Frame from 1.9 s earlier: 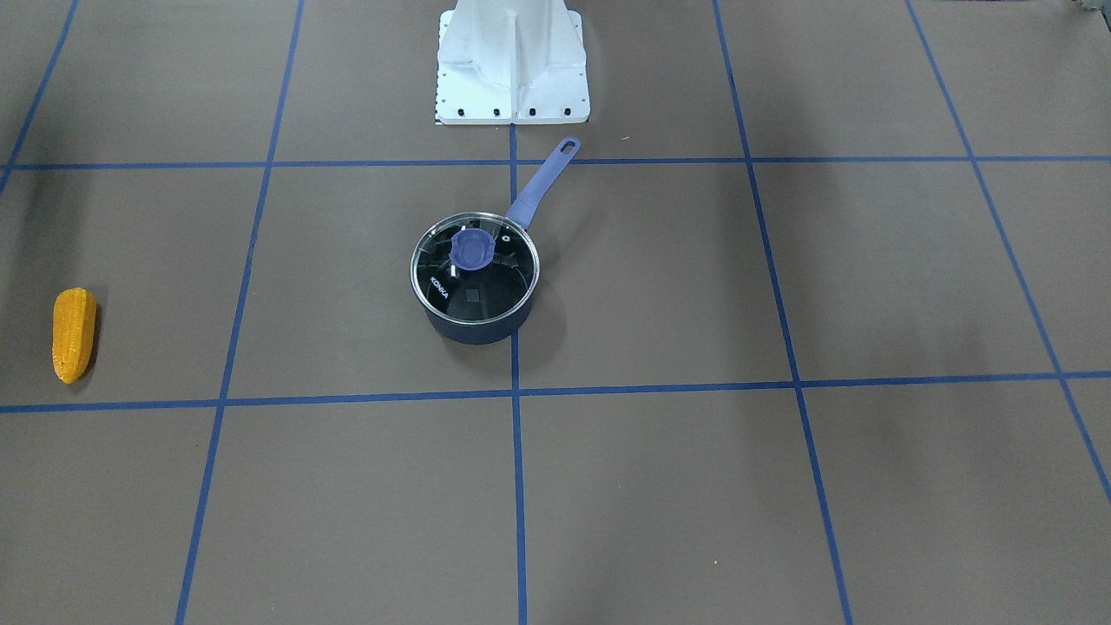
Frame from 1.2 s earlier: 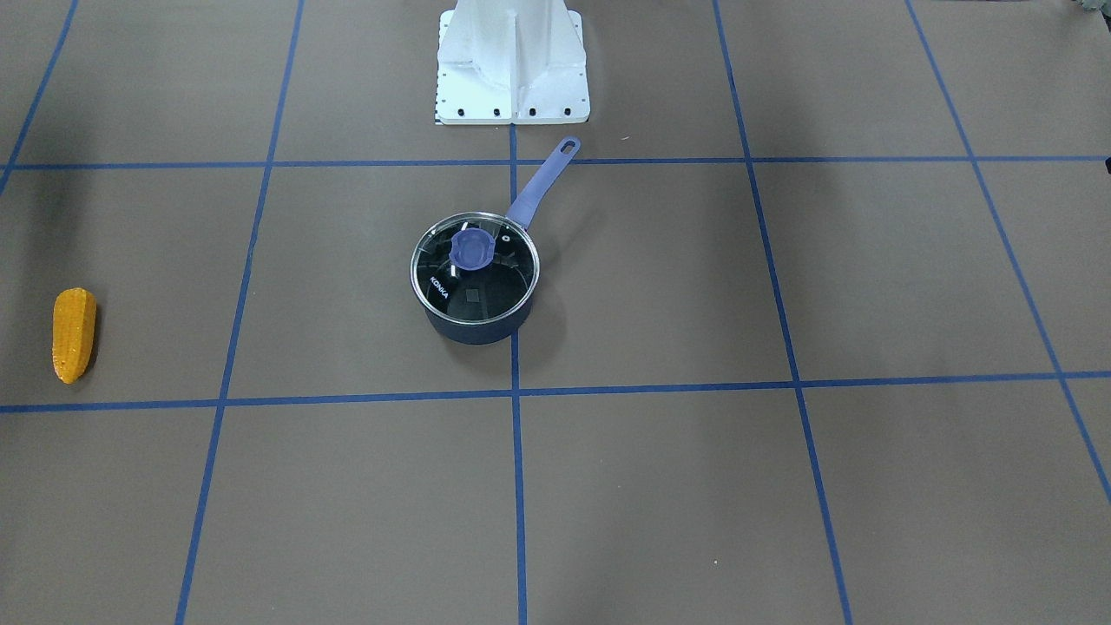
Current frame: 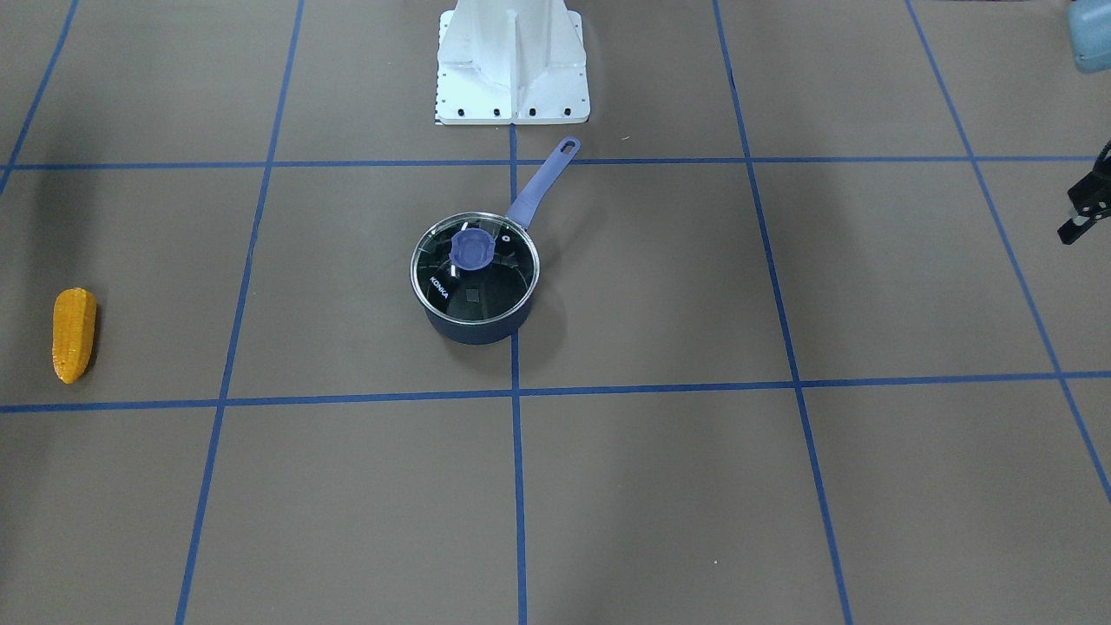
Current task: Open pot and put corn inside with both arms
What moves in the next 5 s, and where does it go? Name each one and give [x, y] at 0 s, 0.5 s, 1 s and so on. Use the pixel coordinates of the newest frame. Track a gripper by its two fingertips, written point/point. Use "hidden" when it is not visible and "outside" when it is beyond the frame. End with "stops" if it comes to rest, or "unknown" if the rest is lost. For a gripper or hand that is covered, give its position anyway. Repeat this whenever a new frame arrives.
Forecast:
glass lid with blue knob: [474, 267] [474, 267] [474, 267] [474, 267] [474, 267] [474, 267] [474, 267] [476, 267] [501, 265] [638, 253] [763, 238]
robot's left gripper: outside/[1070, 238] [935, 289]/[866, 288] [716, 272]/[649, 276] [570, 245]/[502, 249] [514, 244]/[445, 249] [510, 247]/[444, 252] [502, 250]/[448, 253] [494, 251]/[451, 253] [511, 245]/[466, 244] [647, 240]/[603, 234] [799, 220]/[756, 211]

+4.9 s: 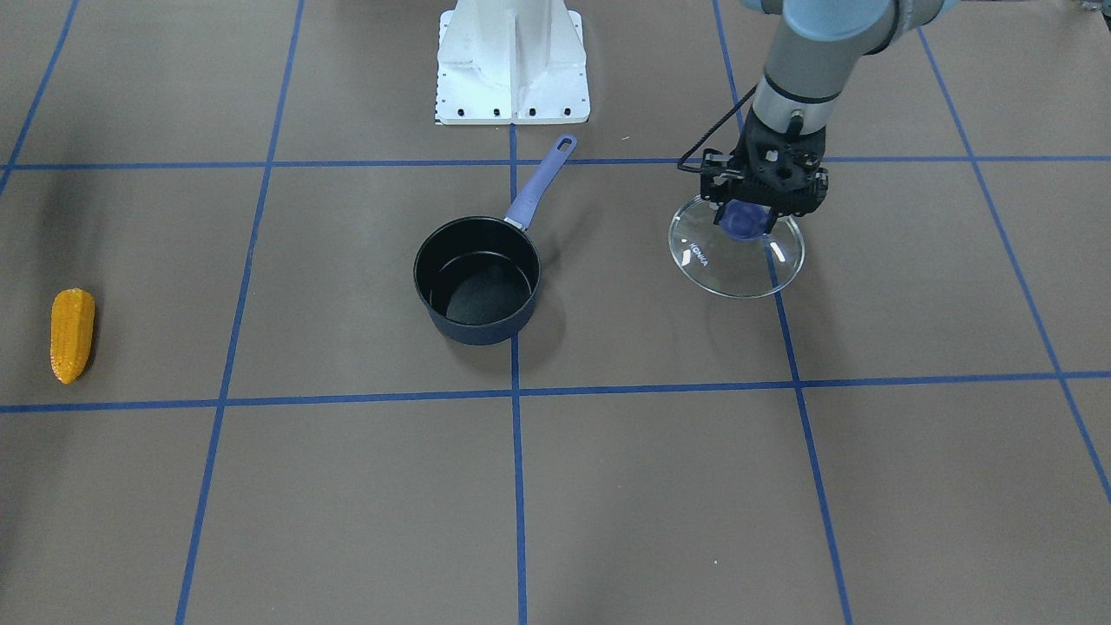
glass lid with blue knob: [736, 245] [832, 220] [894, 207] [899, 214] [900, 219] stops
robot's left gripper: [760, 230]/[716, 221] [885, 200]/[843, 188] [924, 202]/[885, 189] [927, 208]/[891, 195] [926, 209]/[891, 196] [926, 212]/[891, 200] [937, 214]/[883, 196] [991, 215]/[932, 200] outside/[1069, 197] outside outside
robot's right gripper: outside outside outside outside outside outside outside outside outside [67, 297]/outside [111, 312]/[45, 327]

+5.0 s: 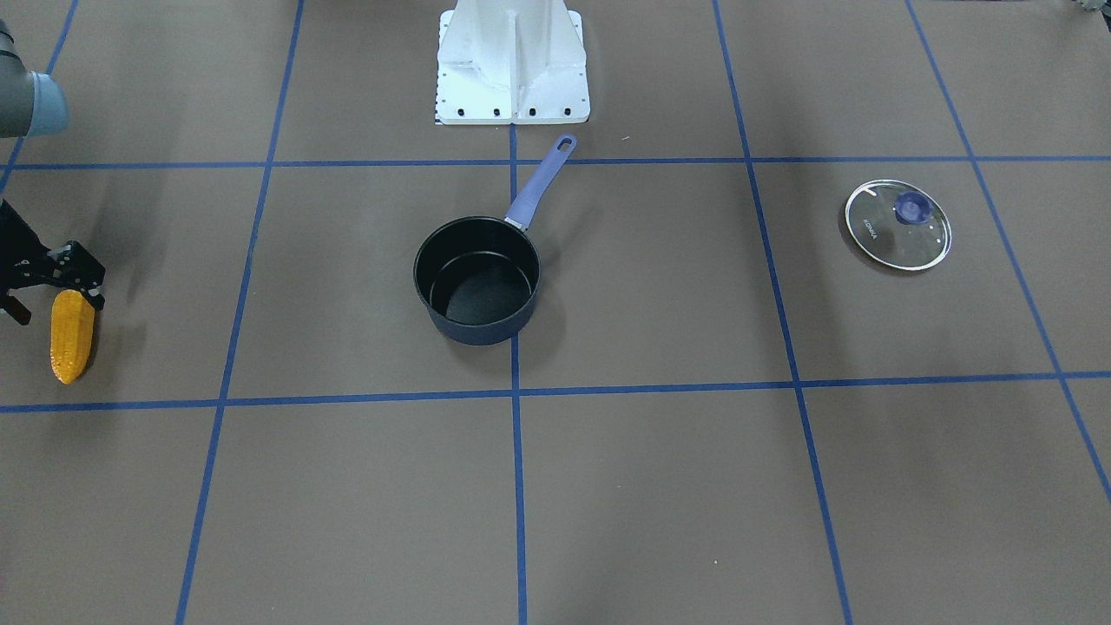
yellow corn cob: [73, 335] [75, 336] [95, 343] [179, 343] [291, 322] [403, 301] [480, 285] [487, 282] [494, 279] stops
robot's right gripper: [111, 312]/[45, 327] [109, 343]/[54, 354] [124, 355]/[94, 363] [232, 359]/[202, 371] [412, 329]/[383, 340] [498, 295]/[470, 303] [497, 293]/[438, 303] [428, 337]/[357, 353] [220, 399]/[139, 430] [15, 350]/outside outside

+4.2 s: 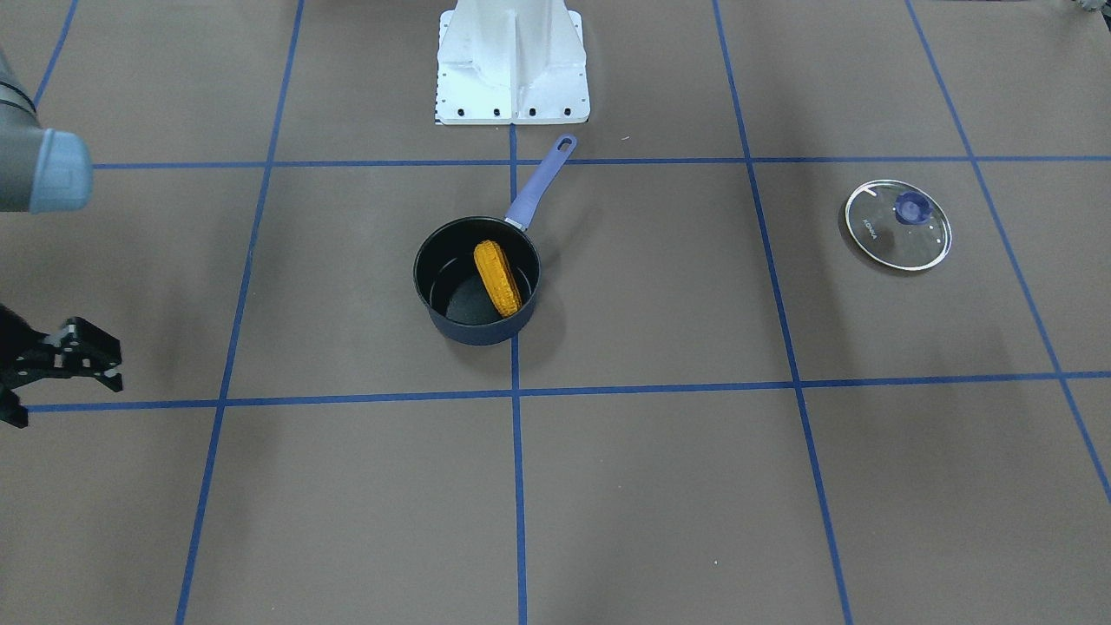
robot's right gripper: [143, 395]/[61, 429] outside outside outside outside outside outside outside outside outside outside

